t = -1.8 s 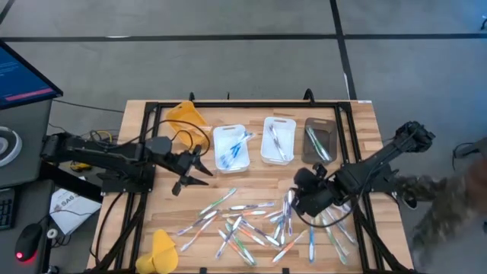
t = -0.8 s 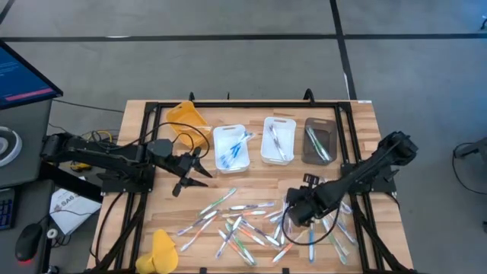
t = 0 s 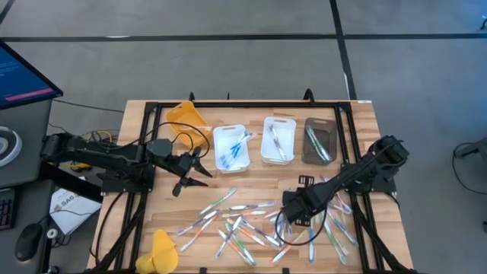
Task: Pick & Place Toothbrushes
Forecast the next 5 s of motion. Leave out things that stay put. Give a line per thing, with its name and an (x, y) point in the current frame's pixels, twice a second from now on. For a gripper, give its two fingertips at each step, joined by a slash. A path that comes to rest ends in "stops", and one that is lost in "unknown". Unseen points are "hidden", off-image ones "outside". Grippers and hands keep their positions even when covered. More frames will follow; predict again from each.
orange toothbrush: (286, 211) (286, 211) (286, 211) (287, 209) (294, 199) (300, 190) (274, 186) (249, 181) (232, 178) (229, 177) (226, 177)
robot's left gripper: (212, 177)/(209, 185) (212, 177)/(209, 185) (212, 177)/(209, 185) (212, 177)/(209, 185) (212, 177)/(209, 185) (212, 177)/(209, 185) (212, 177)/(209, 185) (213, 177)/(209, 185) (215, 170)/(212, 179) (226, 169)/(223, 178) (227, 174)/(226, 178)
robot's right gripper: (299, 202)/(300, 197) (300, 204)/(300, 199) (300, 205)/(300, 199) (301, 205)/(301, 201) (308, 197)/(308, 196) (317, 193)/(317, 192) (310, 183)/(311, 182) (268, 174)/(268, 174) (228, 175)/(228, 175) stops

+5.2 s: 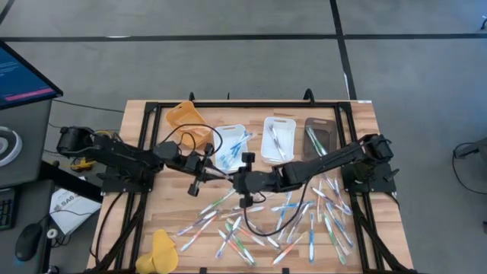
orange toothbrush: (224, 177) (223, 176) (214, 148) (204, 135) (193, 122) (189, 120) (192, 116) (190, 120) (189, 123) (188, 125) (188, 128)
robot's left gripper: (227, 176)/(226, 177) (227, 177)/(227, 178) (217, 145)/(217, 146) (196, 126)/(196, 127) (189, 117)/(189, 118) (191, 124)/(191, 125) (190, 124)/(189, 125) (186, 126)/(185, 128) (186, 125)/(185, 127) (187, 123)/(186, 129) (187, 119)/(185, 125)
robot's right gripper: (228, 180)/(229, 176) (243, 178)/(243, 172) (257, 181)/(258, 175) (255, 180)/(256, 174) (255, 182)/(256, 176) (255, 182)/(255, 177) (255, 182)/(255, 176) (254, 181)/(255, 175) (254, 181)/(255, 175) (254, 181)/(255, 175) (267, 186)/(267, 180)

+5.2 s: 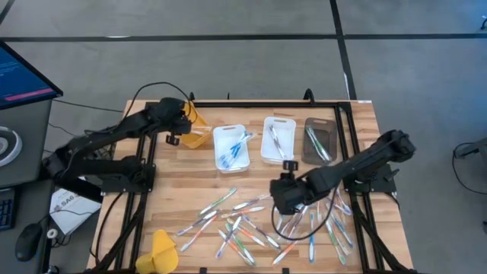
robot's right gripper: (276, 188)/(277, 182) (294, 186)/(295, 179) (311, 196)/(314, 191) (315, 198)/(318, 193) (320, 203)/(322, 198) (325, 200)/(327, 195) (324, 204)/(326, 198) (324, 201)/(326, 196) stops

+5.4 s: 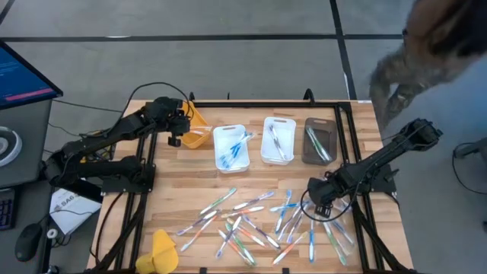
purple toothbrush: (326, 202) (314, 196) (290, 160) (286, 139) (282, 139) (283, 142) (282, 144) stops
robot's left gripper: (190, 118)/(189, 125) (190, 117)/(190, 124) (190, 117)/(190, 124) (190, 117)/(190, 124) (190, 117)/(190, 123) (191, 116)/(191, 123) (191, 116)/(191, 123) (191, 116)/(191, 123) (191, 116)/(191, 123) (191, 116)/(191, 123) (203, 135)/(202, 142)
robot's right gripper: (319, 201)/(319, 199) (305, 201)/(305, 199) (282, 160)/(283, 158) (271, 137)/(272, 135) (272, 136)/(274, 135) (274, 137)/(276, 136) (275, 142)/(277, 140) (273, 142)/(276, 140) (273, 143)/(278, 139) (275, 146)/(279, 140) (276, 187)/(277, 178)

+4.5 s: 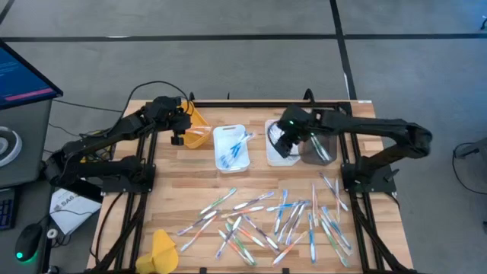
robot's left gripper: (191, 116)/(191, 123) (203, 135)/(202, 142) (208, 175)/(205, 183) (208, 181)/(206, 189) (210, 183)/(208, 190) (214, 182)/(212, 190) (216, 177)/(214, 185) (219, 170)/(217, 178) stops
robot's right gripper: (275, 146)/(279, 140) (276, 187)/(277, 178) (282, 211)/(280, 201) (285, 210)/(285, 200) (304, 225)/(309, 217) (316, 229)/(323, 225) (328, 241)/(336, 235) (325, 246)/(333, 240) (321, 246)/(329, 241) (317, 247)/(325, 243) (321, 245)/(329, 241)

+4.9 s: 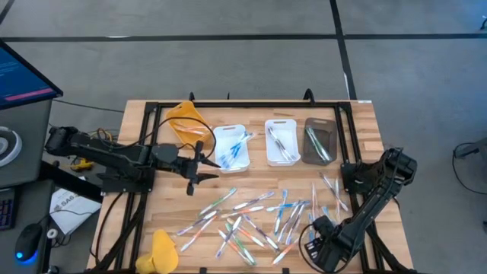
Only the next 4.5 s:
blue toothbrush: (312, 239) (312, 239) (312, 239) (312, 239) (312, 239) (312, 239) (312, 239) (312, 239) (310, 239) (301, 237)
robot's left gripper: (221, 168)/(219, 176) (222, 166)/(220, 174) (223, 155)/(222, 164) (223, 160)/(222, 168) stops

